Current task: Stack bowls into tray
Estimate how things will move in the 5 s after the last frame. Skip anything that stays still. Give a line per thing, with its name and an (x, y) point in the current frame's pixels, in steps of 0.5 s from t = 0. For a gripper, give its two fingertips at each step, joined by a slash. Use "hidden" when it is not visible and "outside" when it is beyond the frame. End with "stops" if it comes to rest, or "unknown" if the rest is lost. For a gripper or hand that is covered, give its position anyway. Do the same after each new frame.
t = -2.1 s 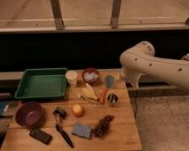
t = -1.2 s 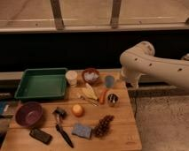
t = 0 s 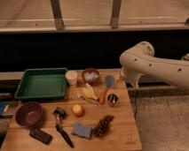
robot's right gripper: (116, 83)/(134, 86) (104, 78)/(122, 80) (95, 75)/(112, 76) (95, 75)/(112, 76) (87, 75)/(102, 76) (84, 76)/(99, 75) (84, 76)/(98, 75) (85, 78)/(99, 77) (85, 78)/(99, 78) (87, 77)/(101, 78) (86, 78)/(99, 79)

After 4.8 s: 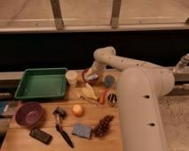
red bowl: (91, 76) (89, 75) (89, 76) (89, 77) (89, 75) (89, 72) (86, 70) (72, 75) (62, 78) (63, 78) (52, 87)
crumpled grey cloth: (91, 77) (89, 76) (90, 77) (90, 77) (90, 75) (90, 73) (87, 71) (73, 75) (64, 78) (64, 78) (53, 87)
robot's right gripper: (87, 77)/(100, 78) (87, 80)/(97, 80) (93, 82)/(94, 82) (97, 79)/(98, 79) (100, 72)/(101, 73) (101, 69)/(102, 69) (96, 70)/(97, 70) (81, 73)/(82, 73) (73, 75)/(74, 75) (72, 75)/(73, 75) (61, 83)/(62, 82)

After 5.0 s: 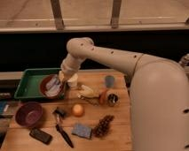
red bowl: (52, 87) (35, 99) (32, 106) (27, 112) (23, 112) (26, 113) (29, 114) stops
crumpled grey cloth: (53, 87) (37, 99) (34, 105) (29, 110) (25, 111) (28, 112) (30, 114) stops
robot's right gripper: (61, 83)/(62, 82) (45, 94)/(46, 94) (41, 101)/(42, 100) (33, 107)/(39, 105) (25, 109)/(38, 102) (26, 109)/(39, 101) (28, 105)/(41, 96) (34, 102)/(48, 93) (35, 106)/(49, 95) (35, 106)/(49, 96) (32, 110)/(46, 101)

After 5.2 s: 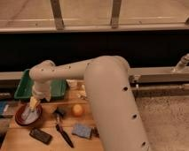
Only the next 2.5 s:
red bowl: (29, 114) (29, 114) (29, 114) (26, 116) (26, 120) (25, 118)
crumpled grey cloth: (30, 114) (30, 114) (30, 114) (27, 116) (28, 119) (27, 117)
purple bowl: (29, 114) (29, 114) (29, 114) (26, 117) (27, 121) (25, 119)
robot's right gripper: (32, 111)/(46, 101) (31, 115)/(45, 105) (30, 117)/(44, 109) (34, 115)/(39, 111) (35, 113)/(36, 112) (34, 111)/(35, 110)

